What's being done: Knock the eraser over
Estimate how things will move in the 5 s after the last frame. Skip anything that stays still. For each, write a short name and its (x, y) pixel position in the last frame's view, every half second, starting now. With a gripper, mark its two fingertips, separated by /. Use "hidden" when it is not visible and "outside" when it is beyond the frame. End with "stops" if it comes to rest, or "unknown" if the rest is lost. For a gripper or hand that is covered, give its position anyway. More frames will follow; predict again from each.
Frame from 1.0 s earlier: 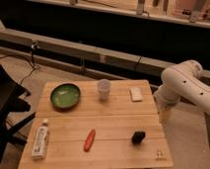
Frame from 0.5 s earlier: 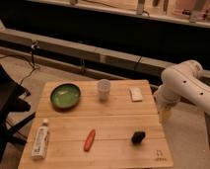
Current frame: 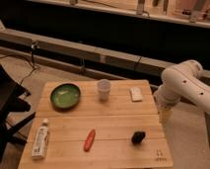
robot's right gripper: (162, 122)/(156, 98) (162, 122)/(156, 98) (162, 122)/(156, 98) (162, 123)/(156, 99) (161, 125)/(154, 101) (157, 125)/(153, 109) (153, 124)/(151, 117) (153, 124)/(152, 123) (149, 127)/(148, 125) (148, 131)/(147, 129) (147, 133)/(147, 131)

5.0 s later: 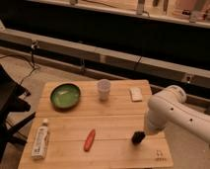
black eraser: (138, 138) (138, 138) (138, 138) (138, 138) (138, 138) (138, 138) (137, 138) (136, 139) (132, 142) (126, 150) (117, 148)
robot's right gripper: (147, 133)/(147, 131) (147, 135)/(146, 133) (145, 137)/(145, 135) (144, 138)/(144, 136) (143, 139)/(143, 137) (142, 140)/(142, 138) (141, 141)/(140, 139) (139, 141)/(139, 140) (138, 142)/(137, 140) (134, 145)/(134, 143) (128, 146)/(128, 144)

